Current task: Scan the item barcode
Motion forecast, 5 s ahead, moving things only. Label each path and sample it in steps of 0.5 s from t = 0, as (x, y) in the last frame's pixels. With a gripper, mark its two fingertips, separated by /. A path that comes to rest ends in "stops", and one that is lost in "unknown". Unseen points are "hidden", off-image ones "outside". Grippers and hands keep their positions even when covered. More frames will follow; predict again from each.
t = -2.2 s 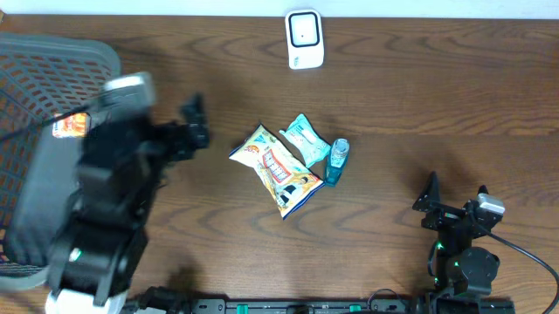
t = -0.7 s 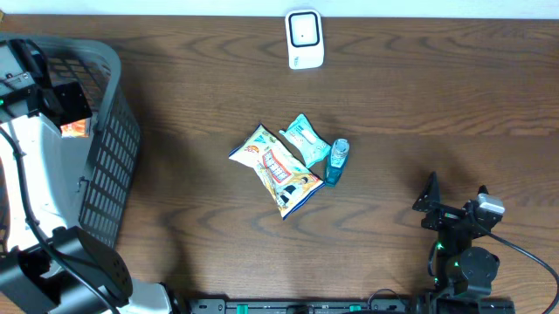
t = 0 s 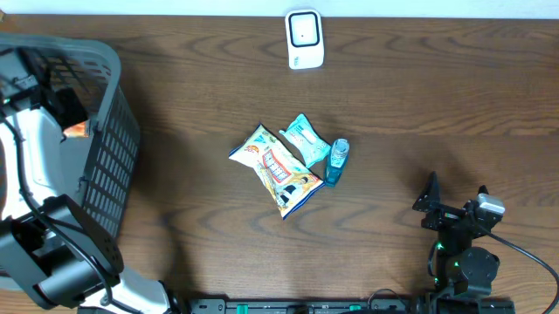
small orange packet: (71, 125) (71, 125) hidden hidden hidden (12, 72) (141, 80) hidden hidden hidden hidden
yellow snack bag: (277, 171) (277, 171) (277, 171) (277, 171) (277, 171) (277, 171) (277, 171) (278, 171) (279, 171) (284, 171) (290, 170)
light teal wipes pack: (305, 140) (305, 140) (305, 140) (305, 140) (305, 140) (305, 140) (305, 140) (305, 140) (305, 140) (310, 137) (317, 134)
robot's left gripper: (32, 127)/(67, 113) (27, 137)/(70, 119) (36, 128)/(79, 118) (49, 132)/(90, 123) (58, 129)/(83, 124) (18, 105)/(47, 95) (128, 61)/(154, 59) (256, 143)/(280, 152) (239, 163)/(262, 167) (260, 158)/(283, 160) (255, 159)/(277, 160)

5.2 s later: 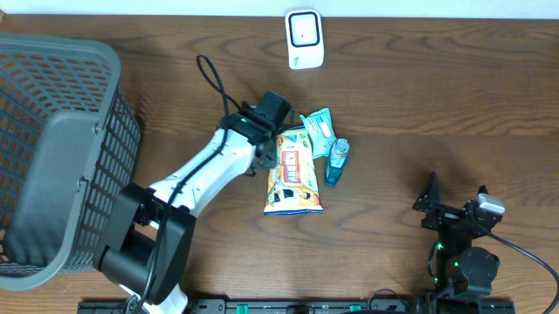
light teal wipes pack: (320, 133) (325, 131) (329, 131) stops
robot's left gripper: (240, 155)/(263, 156) (232, 155)/(258, 153) (233, 153)/(271, 151) (158, 32)/(219, 25) (101, 28)/(175, 39) (37, 77)/(134, 82) outside/(56, 134) outside outside outside outside
robot's right gripper: (434, 173)/(479, 186) (434, 173)/(479, 186) (434, 173)/(479, 186) (434, 173)/(479, 186) (434, 173)/(479, 186) (434, 173)/(479, 186) (434, 173)/(479, 186) (434, 173)/(479, 186) (434, 173)/(479, 186) (434, 173)/(479, 186) (392, 182)/(411, 181)

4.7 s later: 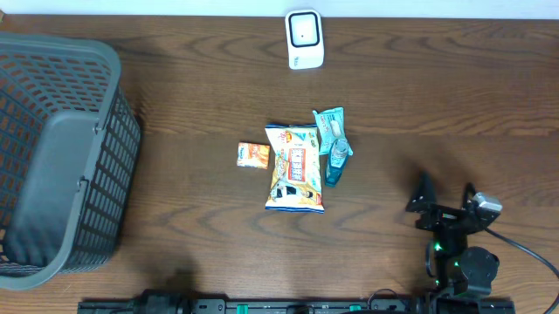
robot's left gripper: outside outside outside outside outside outside/(63, 276) (0, 241)/(74, 247) (76, 201)/(129, 193) (135, 176)/(182, 175) (148, 188)/(192, 186) (155, 202)/(197, 198)
robot's right gripper: (424, 173)/(465, 183) (387, 199)/(402, 177) (387, 180)/(409, 153) (342, 149)/(376, 140) (297, 175)/(335, 160) (291, 176)/(328, 161) (310, 166)/(354, 160) (336, 164)/(383, 173) (339, 157)/(382, 176) (343, 152)/(386, 173) (345, 150)/(388, 171)

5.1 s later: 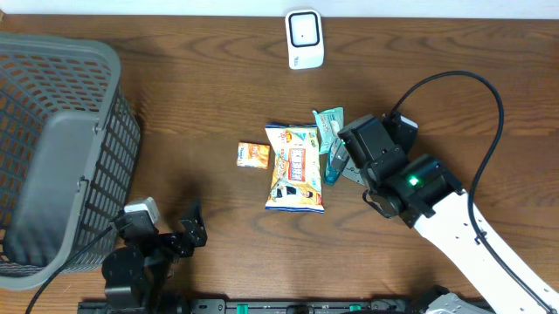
small orange packet: (253, 155) (253, 155) (253, 155) (253, 155) (253, 155) (253, 155) (253, 155) (253, 155) (253, 155) (253, 155) (242, 161)
yellow snack bag: (294, 167) (294, 167) (294, 167) (294, 167) (294, 167) (294, 167) (294, 167) (294, 166) (294, 165) (293, 161) (280, 172)
light teal wipes pack: (332, 131) (332, 128) (332, 128) (333, 128) (333, 127) (333, 127) (333, 127) (333, 127) (333, 127) (336, 121) (336, 120)
blue mouthwash bottle: (335, 161) (332, 158) (330, 158) (311, 156) (303, 157) (304, 157) (304, 157) (309, 154) (315, 149) (316, 146) (304, 165)
robot's left gripper: (155, 204)/(197, 200) (161, 222)/(201, 216) (163, 233)/(203, 226) stops
robot's right gripper: (345, 150)/(388, 171) (340, 152)/(382, 171) (343, 146)/(382, 170) (337, 147)/(374, 169) (324, 143)/(362, 162) (304, 159)/(343, 144) (304, 169)/(338, 144) (301, 172)/(331, 143) (306, 169)/(329, 142) (312, 156)/(317, 149) (299, 168)/(305, 161)

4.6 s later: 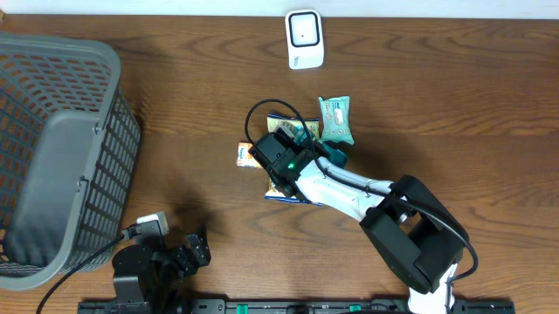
small orange packet: (253, 155) (239, 162) stops
yellow snack bag: (293, 160) (277, 175) stops
blue mouthwash bottle: (316, 146) (301, 169) (316, 173) (333, 172) stops
robot's right gripper: (312, 155)/(317, 149) (294, 174)/(301, 168) (313, 175)/(320, 171) (327, 178)/(335, 175) (333, 177)/(347, 171) (324, 169)/(349, 160) (325, 167)/(368, 153) (339, 182)/(386, 167) (323, 192)/(368, 188) (331, 195)/(375, 197) (329, 198)/(363, 193)

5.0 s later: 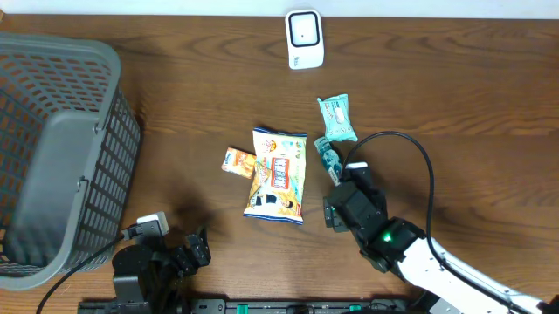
blue mouthwash bottle: (336, 172) (336, 172) (330, 172) (323, 172) (314, 179) (303, 200) (317, 168) (327, 106) (319, 47) (318, 31) (313, 28)
robot's right gripper: (329, 198)/(363, 193) (329, 199)/(360, 194) (342, 195)/(350, 194) (337, 196)/(348, 194) (317, 211)/(325, 203) (307, 237)/(313, 226) (321, 197)/(331, 189) (335, 138)/(348, 133) (329, 69)/(339, 64) (336, 49)/(343, 44) (329, 47)/(334, 41)

